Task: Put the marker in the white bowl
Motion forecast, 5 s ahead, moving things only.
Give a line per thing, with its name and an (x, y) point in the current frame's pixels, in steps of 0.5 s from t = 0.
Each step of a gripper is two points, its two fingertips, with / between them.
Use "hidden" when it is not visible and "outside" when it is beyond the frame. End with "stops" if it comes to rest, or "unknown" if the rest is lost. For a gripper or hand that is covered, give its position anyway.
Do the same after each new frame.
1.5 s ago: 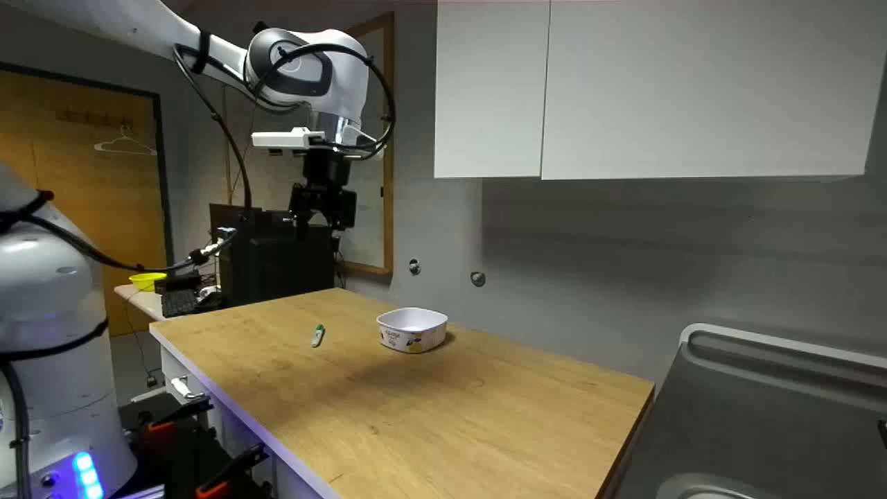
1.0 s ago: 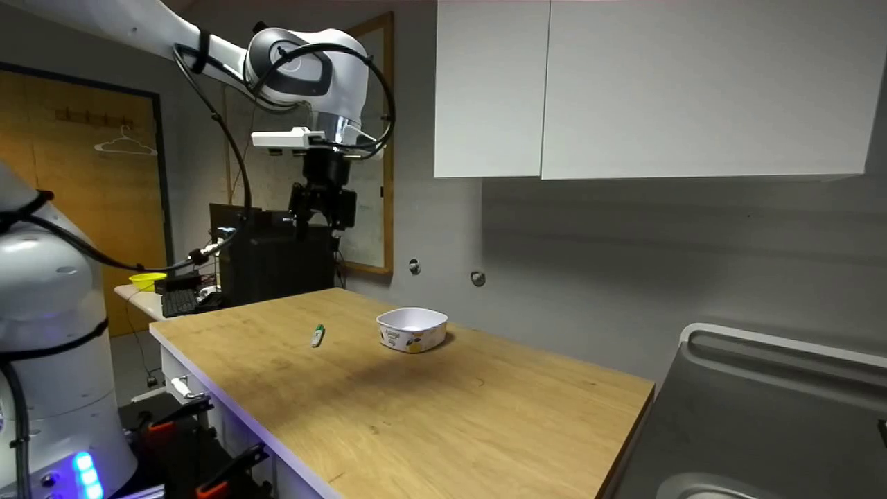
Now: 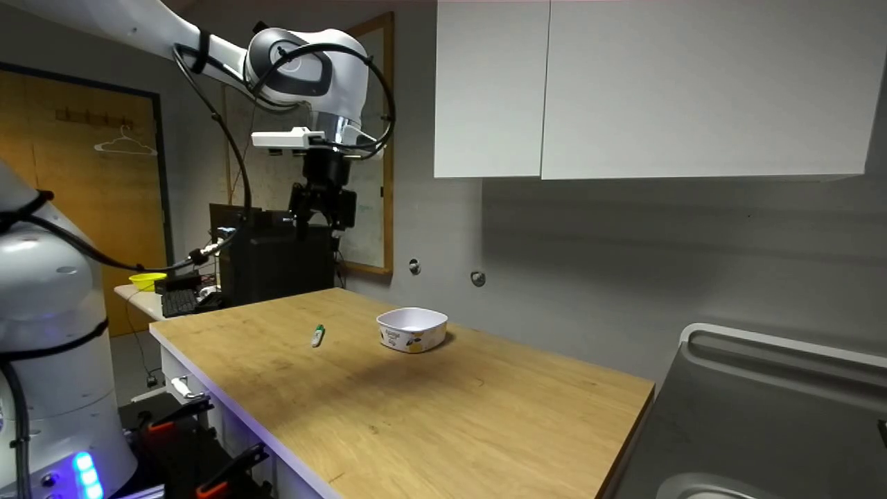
gripper: (332, 250)/(302, 242) (330, 251)/(300, 244) (321, 267)/(289, 265) (302, 298)/(266, 300) (307, 301)/(270, 303) (301, 308)/(262, 311) (307, 308)/(268, 312) (339, 303)/(304, 306) (344, 311)/(309, 313) (333, 321)/(299, 323) (340, 322)/(308, 326)

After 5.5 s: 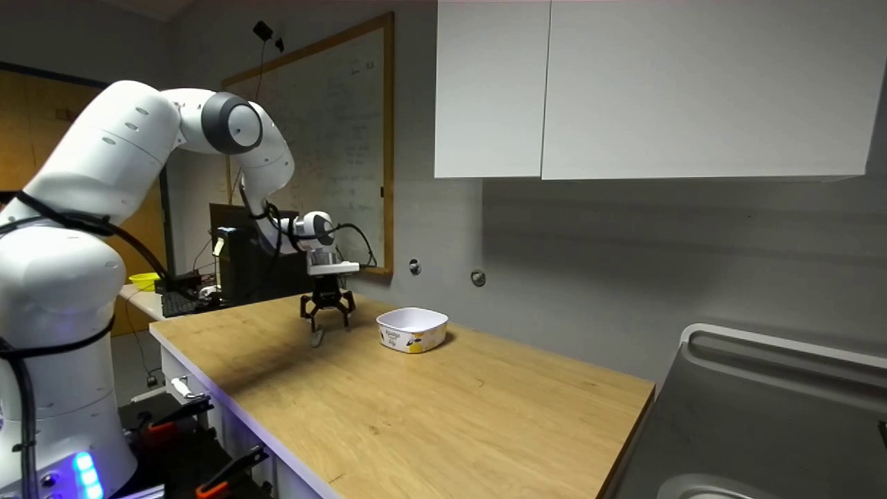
green and white marker: (317, 335) (321, 335) (330, 333) (333, 333) (327, 322) (320, 292) (324, 255) (348, 247) (370, 252) (387, 260) (390, 278)
gripper: (347, 323)/(317, 329) (348, 330)/(319, 335) (341, 335)/(328, 337) (338, 336)/(333, 337) (329, 334)/(327, 334) (317, 304)/(315, 304) (328, 266)/(327, 267) (353, 256)/(351, 257) (372, 261)/(371, 261) (388, 268)/(387, 269) (388, 287)/(387, 288)

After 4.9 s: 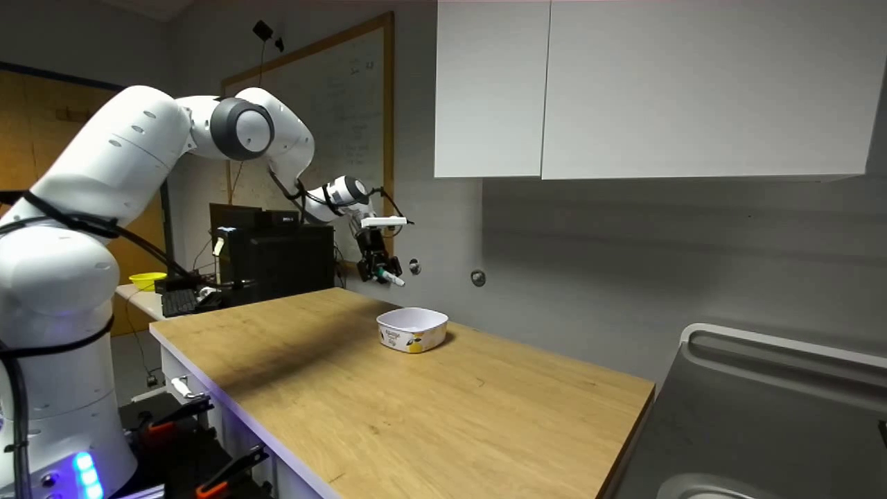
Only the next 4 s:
green and white marker: (391, 277) (387, 286) (385, 288) (383, 288) (385, 296) (390, 298) (394, 298) hidden hidden
gripper: (389, 285)/(387, 286) (384, 293)/(382, 294) (380, 296)/(378, 296) (376, 297)/(375, 297) (378, 297)/(376, 297) (378, 298)/(376, 299) (392, 296)/(391, 296) (390, 297)/(389, 297) (384, 296)/(374, 297)

